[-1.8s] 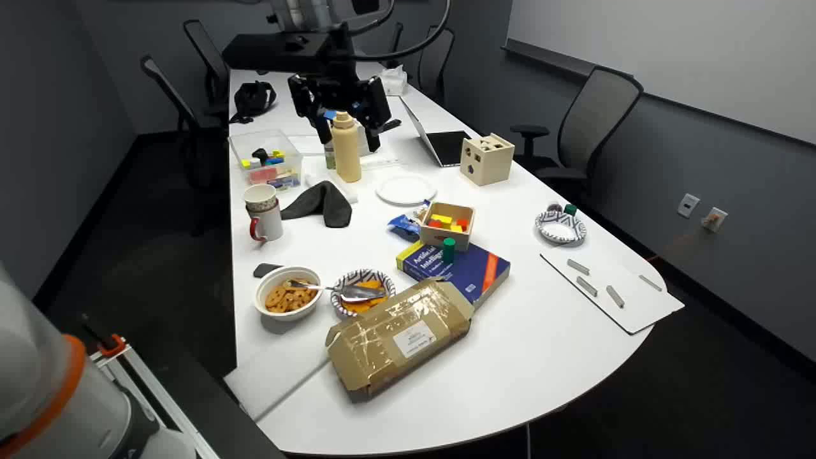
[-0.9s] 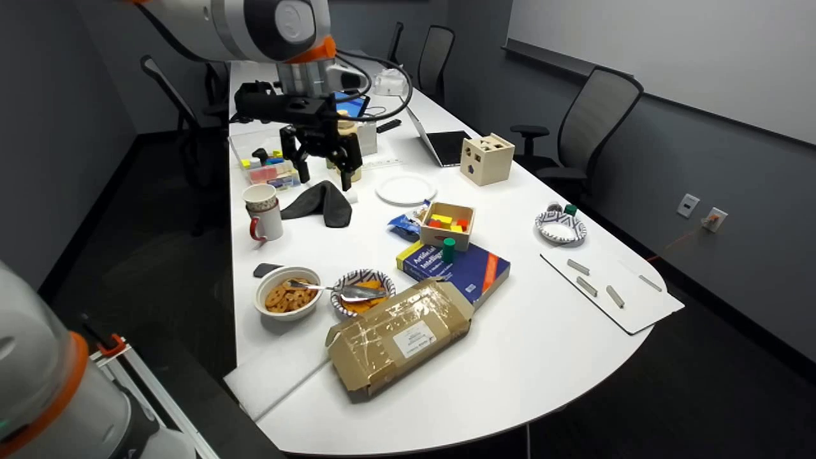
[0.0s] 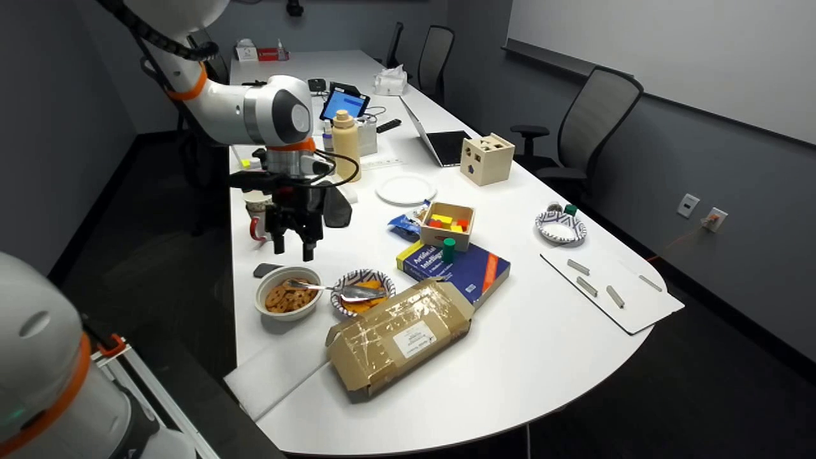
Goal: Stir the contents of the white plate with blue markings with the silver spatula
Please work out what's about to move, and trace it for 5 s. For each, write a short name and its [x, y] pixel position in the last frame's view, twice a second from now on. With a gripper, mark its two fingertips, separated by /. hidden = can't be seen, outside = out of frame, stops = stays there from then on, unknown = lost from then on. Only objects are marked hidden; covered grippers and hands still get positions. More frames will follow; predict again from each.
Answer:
silver spatula: [343, 291] [343, 291] [343, 291] [343, 291] [343, 291] [342, 284] [341, 276] [337, 263] [331, 243] [324, 238] [324, 251]
white plate with blue markings holding orange chips: [363, 293] [363, 293] [363, 293] [363, 293] [363, 293] [364, 286] [363, 278] [358, 272] stops
gripper: [309, 260]/[282, 253] [300, 281]/[277, 275] [306, 292]/[283, 288] [314, 292]/[291, 292] [317, 296]/[294, 297] [314, 298]/[304, 299] [312, 295]/[311, 295] [313, 283]/[312, 283] [308, 251]/[306, 251] [298, 244]/[297, 244] [301, 263]/[299, 263]

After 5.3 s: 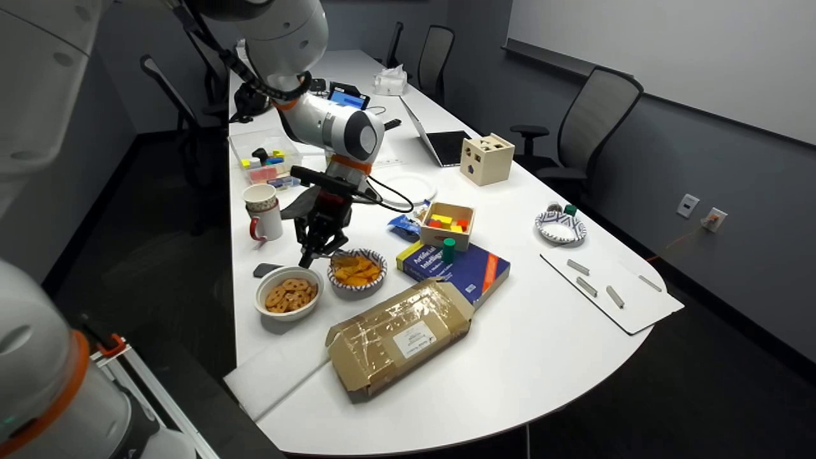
gripper: [306, 268]/[305, 268] [304, 266]/[303, 265] [299, 266]/[298, 266] [292, 266]/[291, 265] [303, 251]/[302, 251] [320, 262]/[318, 262] [310, 266]/[308, 265] [301, 268]/[299, 267] [322, 269]/[321, 269] [326, 274]/[324, 274] [311, 275]/[310, 275]

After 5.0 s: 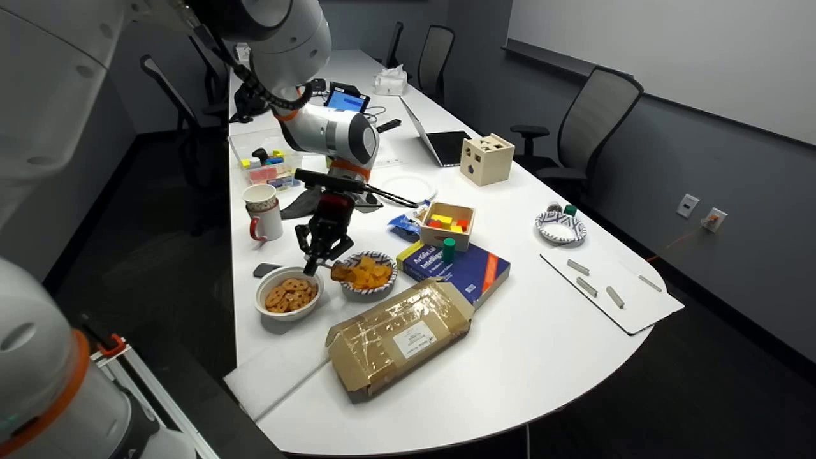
silver spatula: [331, 268] [346, 265] [350, 268] [340, 272] [337, 272] [344, 271] [348, 270] [339, 267] [345, 259] stops
gripper: [311, 275]/[310, 275] [327, 273]/[325, 273] [333, 279]/[332, 279] [320, 283]/[318, 283] [319, 281]/[318, 281] [335, 281]/[333, 281] [330, 283]/[328, 283] [317, 285]/[315, 285] [326, 278]/[324, 277] [340, 279]/[338, 280] [334, 279]/[333, 279]

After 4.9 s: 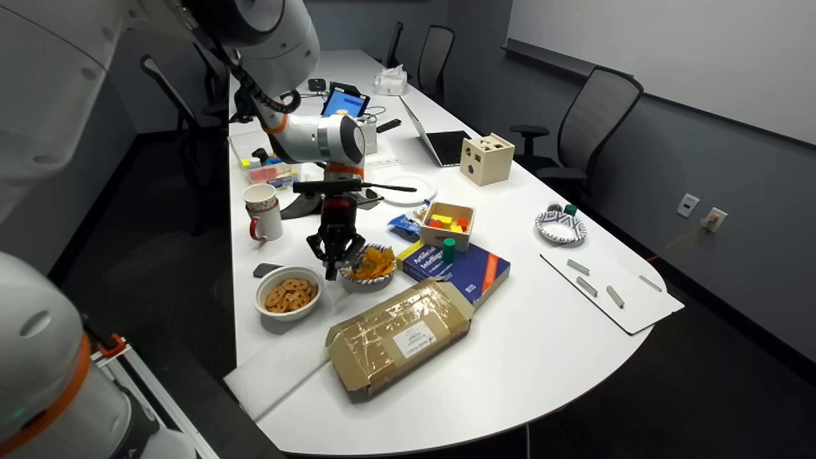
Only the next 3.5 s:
silver spatula: [351, 263] [344, 260] [334, 260] [335, 269] [341, 273] [342, 270] [342, 273] [342, 277]
gripper: [334, 279]/[332, 279] [336, 273]/[334, 273] [320, 273]/[319, 274] [322, 283]/[321, 284] [324, 290]/[323, 291] [324, 287]/[323, 287] [320, 282]/[311, 287] [323, 273]/[299, 286]

